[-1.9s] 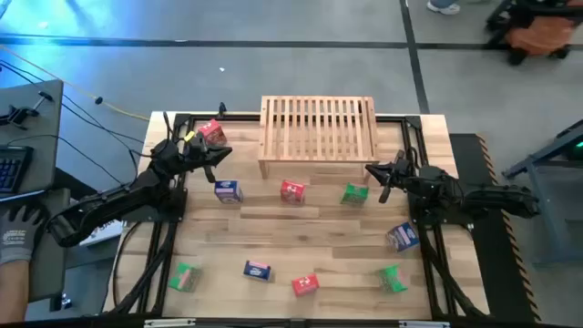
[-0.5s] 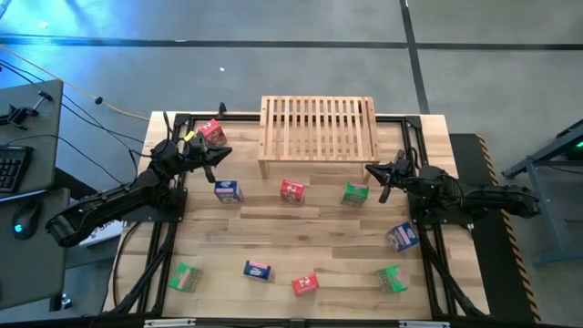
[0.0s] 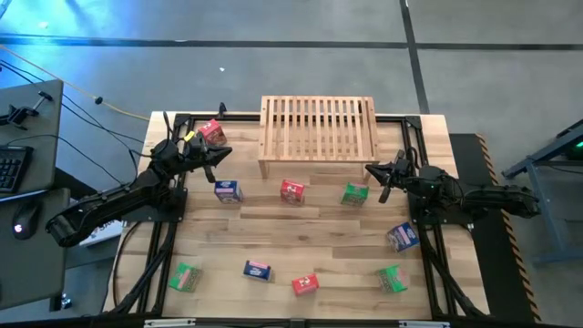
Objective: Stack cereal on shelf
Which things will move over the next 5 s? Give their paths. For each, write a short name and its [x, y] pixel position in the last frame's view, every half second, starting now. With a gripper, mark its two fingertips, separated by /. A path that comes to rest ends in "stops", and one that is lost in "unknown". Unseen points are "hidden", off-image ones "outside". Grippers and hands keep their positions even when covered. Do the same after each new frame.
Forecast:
robot's right gripper: [365, 166]/[365, 166] [365, 166]/[365, 166] [365, 166]/[365, 166] [365, 166]/[365, 166] [374, 164]/[374, 164] [405, 160]/[405, 160] [358, 169]/[360, 162] [356, 188]/[363, 175] [383, 225]/[395, 216] [398, 235]/[414, 229] [401, 235]/[417, 229]

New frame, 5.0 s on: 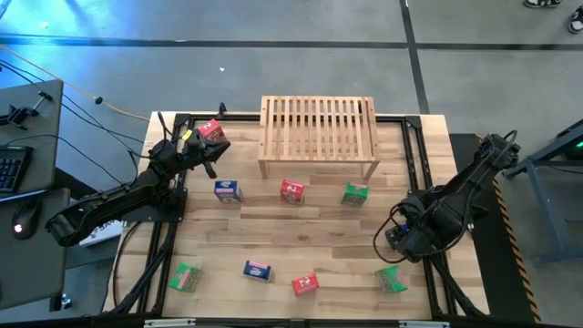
blue cereal box: [403, 237] [403, 237] [400, 238] [398, 239] [392, 238] [380, 225] [337, 167] [335, 111] [344, 98] [345, 97] [348, 93]
robot's right gripper: [401, 236]/[418, 229] [400, 239]/[417, 232] [401, 239]/[418, 233] [398, 243]/[414, 237] [393, 246]/[402, 243] [379, 240]/[387, 235] [343, 174]/[348, 165] [345, 118]/[347, 109] [353, 108]/[354, 99] [352, 108]/[353, 96] [349, 100]/[351, 88]

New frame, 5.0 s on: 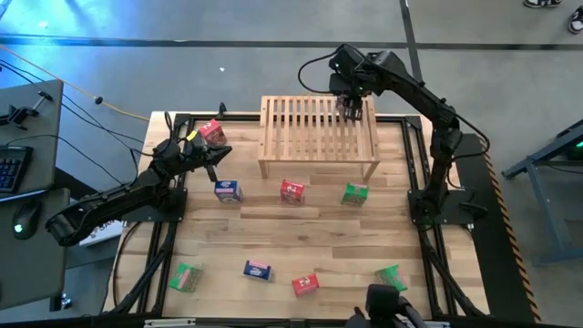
red cereal box: [292, 192] [292, 192] [292, 192] [292, 192] [292, 192] [292, 192] [292, 192] [292, 192] [291, 193] [281, 190] [288, 133]
robot's right gripper: [349, 100]/[351, 88] [346, 96]/[349, 84] [346, 76]/[346, 75] [333, 102]/[333, 102] [324, 152]/[324, 152] [302, 195]/[307, 183] [289, 194]/[298, 179] [290, 198]/[297, 184] [291, 198]/[295, 189] [284, 195]/[285, 186] [291, 137]/[291, 126]

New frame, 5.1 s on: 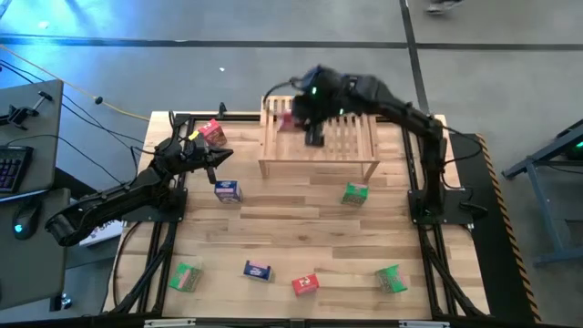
red cereal box: [290, 119] [312, 101] [317, 97] stops
robot's right gripper: [299, 123]/[299, 113] [319, 103]/[320, 94] [321, 104]/[322, 93] [320, 97]/[322, 84] [317, 95]/[319, 82] [337, 88]/[340, 76] [319, 113]/[319, 113] [313, 111]/[313, 111] [319, 107]/[319, 107] [320, 106]/[320, 106] [331, 118]/[331, 118]

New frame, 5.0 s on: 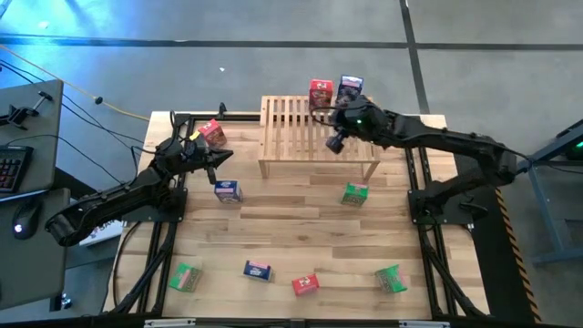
robot's right gripper: [331, 118]/[331, 118] [357, 103]/[357, 103] [331, 113]/[331, 113] [318, 105]/[318, 105] [320, 102]/[320, 102] [329, 103]/[329, 103] [356, 103]/[356, 103] [357, 95]/[357, 95] [358, 96]/[358, 96] [317, 116]/[317, 116] [315, 109]/[315, 109]

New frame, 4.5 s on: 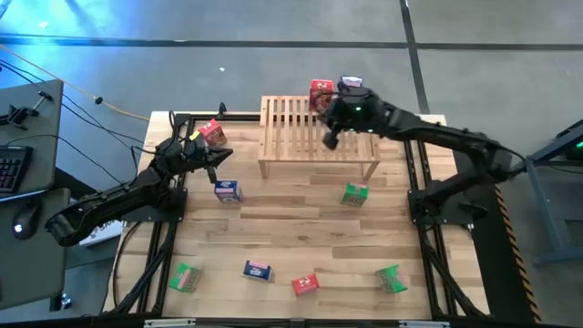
robot's left gripper: [233, 151]/[233, 151] [233, 151]/[233, 151] [232, 151]/[232, 151] [232, 151]/[232, 151] [233, 151]/[233, 151] [239, 163]/[239, 163] [240, 175]/[240, 175] [217, 212]/[217, 213] [191, 249]/[194, 252] [183, 266]/[198, 274] [174, 275]/[192, 281]
robot's right gripper: [317, 116]/[317, 116] [315, 109]/[315, 109] [319, 104]/[319, 104] [318, 104]/[318, 104] [314, 107]/[314, 107] [310, 147]/[310, 147] [321, 179]/[321, 179] [324, 197]/[324, 197] [323, 201]/[323, 201] [323, 203]/[323, 203] [322, 206]/[322, 206]

